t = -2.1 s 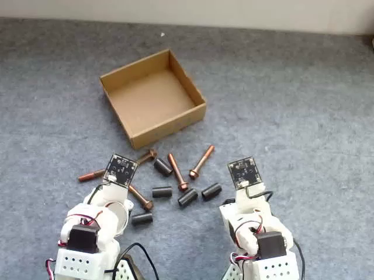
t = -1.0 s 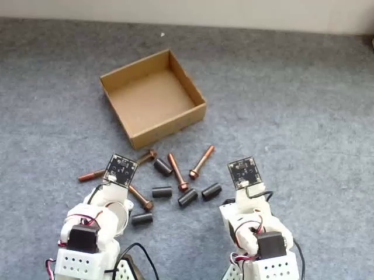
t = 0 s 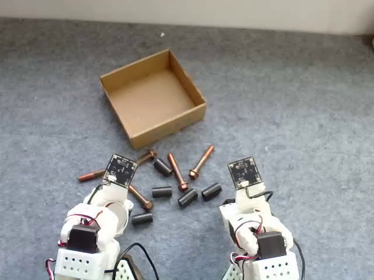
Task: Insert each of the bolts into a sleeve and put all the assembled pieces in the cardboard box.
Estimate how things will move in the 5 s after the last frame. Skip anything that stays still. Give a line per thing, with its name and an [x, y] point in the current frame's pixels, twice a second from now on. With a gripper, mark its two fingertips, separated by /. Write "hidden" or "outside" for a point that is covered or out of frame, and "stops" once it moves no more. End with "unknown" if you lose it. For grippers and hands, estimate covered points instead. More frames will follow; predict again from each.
left gripper: [110, 191]/[115, 193] [110, 191]/[115, 193] [110, 191]/[115, 193] [110, 191]/[115, 193] [110, 191]/[115, 193] [110, 191]/[115, 193] [109, 191]/[113, 193] [103, 188]/[108, 190] [98, 186]/[103, 187] [92, 180]/[97, 182] [86, 163]/[91, 165]
right gripper: [233, 200]/[238, 199] [233, 200]/[238, 199] [234, 189]/[239, 188] [235, 179]/[240, 177] [230, 175]/[237, 175] [216, 182]/[229, 184] [206, 188]/[223, 191] [211, 187]/[226, 190] [217, 186]/[229, 189] [221, 185]/[232, 188] [223, 182]/[234, 185]

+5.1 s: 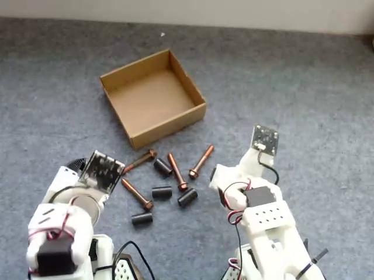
black sleeve: hidden hidden hidden hidden hidden hidden hidden [219, 153] [195, 157] [171, 158] [167, 157]
copper bolt: [137, 194] [137, 194] [137, 194] [137, 194] [137, 194] hidden hidden [137, 133] [133, 124] [143, 122] [155, 127]
left gripper: [85, 159]/[90, 162] [102, 168]/[105, 176] [122, 178]/[122, 193] [136, 184]/[133, 204] [140, 190]/[136, 199] [141, 181]/[140, 189] [141, 169]/[143, 175] [136, 141]/[143, 144] [129, 120]/[140, 121] [138, 118]/[150, 118] [150, 123]/[162, 123]
right gripper: [224, 181]/[234, 185] [231, 180]/[241, 185] [237, 180]/[246, 185] [237, 180]/[246, 185] [237, 180]/[246, 185] [237, 180]/[246, 185] [237, 179]/[246, 183] [221, 164]/[234, 164] [187, 159]/[201, 152] [164, 161]/[177, 151] [160, 162]/[172, 150]

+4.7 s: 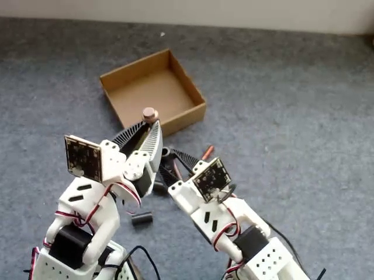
cardboard box: [153, 99] [153, 99] [153, 99] [153, 99] [153, 99] [153, 99] [153, 99] [153, 99] [153, 99] [155, 99] [164, 99]
black sleeve: [166, 157] [167, 157] [172, 156] [175, 156] [178, 155] [196, 156] [199, 146] [189, 118] [171, 86] hidden hidden
copper bolt: [151, 125] [157, 128] [162, 132] [166, 136] [177, 151] [196, 154] [199, 143] [189, 116] [172, 86] [173, 88] hidden
left gripper: [147, 121]/[158, 121] [153, 124]/[164, 124] [158, 128]/[169, 128] [161, 132]/[174, 132] [157, 129]/[188, 141] [116, 132]/[126, 136] [103, 158]/[110, 160] [96, 175]/[100, 175] stops
right gripper: [160, 162]/[172, 150] [160, 162]/[172, 150] [165, 160]/[176, 148] [168, 159]/[179, 147] [173, 157]/[187, 146] [189, 156]/[202, 149] [192, 146]/[206, 141] [182, 121]/[196, 116] [165, 91]/[178, 86] [170, 93]/[181, 90] [186, 104]/[198, 101]

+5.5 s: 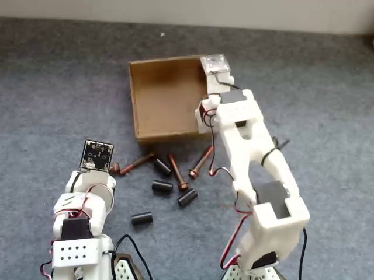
black sleeve: [162, 187] [162, 187] [162, 187] [162, 187] [162, 187] [162, 188] [161, 191] [161, 195] stops
left gripper: [96, 176]/[101, 176] [96, 176]/[101, 176] [88, 177]/[93, 177] [84, 178]/[88, 178] [83, 178]/[88, 178] [84, 178]/[88, 178] [85, 178]/[89, 178] [85, 178]/[89, 178] [87, 176]/[92, 177] [98, 167]/[106, 172] [109, 158]/[121, 167]
right gripper: [202, 115]/[214, 113] [196, 121]/[212, 117] [170, 151]/[186, 144] [156, 171]/[171, 161] [153, 173]/[168, 163] [155, 171]/[168, 162] [158, 172]/[168, 164] [165, 175]/[175, 167] [175, 175]/[185, 169] [193, 168]/[205, 164] [212, 161]/[225, 159]

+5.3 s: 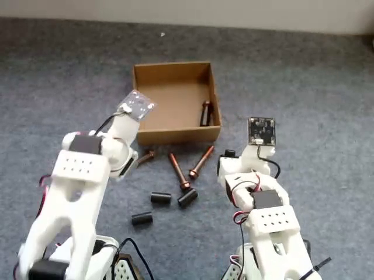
black sleeve: [230, 157] [232, 156] [232, 156] [232, 156] [222, 160] [213, 157] [233, 150] [242, 148] [246, 147] stops
copper bolt: [139, 162] [138, 161] [136, 159] hidden [155, 99] [180, 102] [195, 103] hidden hidden hidden hidden
left gripper: [116, 152]/[129, 164] [130, 152]/[143, 163] [134, 154]/[140, 159] [131, 146]/[137, 151] [129, 125]/[135, 129] [120, 120]/[125, 122] [131, 113]/[139, 116] [159, 109]/[169, 112] [189, 105]/[202, 110] [187, 99]/[197, 103] [184, 94]/[193, 97]
right gripper: [223, 157]/[237, 156] [225, 156]/[239, 156] [225, 156]/[239, 156] [225, 156]/[239, 156] [215, 162]/[229, 160] [205, 158]/[220, 154] [225, 150]/[240, 149] [234, 147]/[249, 147] [238, 146]/[253, 147] stops

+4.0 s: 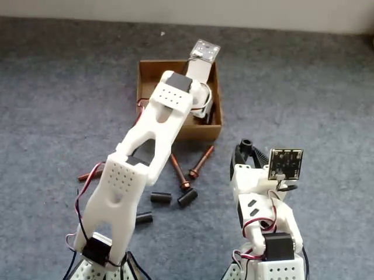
copper bolt: hidden hidden hidden hidden [159, 98] hidden hidden [140, 147] [143, 145] stops
left gripper: [189, 105]/[202, 110] [187, 99]/[197, 103] [184, 94]/[193, 97] [180, 88]/[187, 90] [161, 96]/[167, 99] [127, 123]/[133, 124] [118, 138]/[126, 137] [130, 142]/[140, 142] [107, 142]/[119, 142] [119, 136]/[125, 147] [135, 131]/[134, 152]

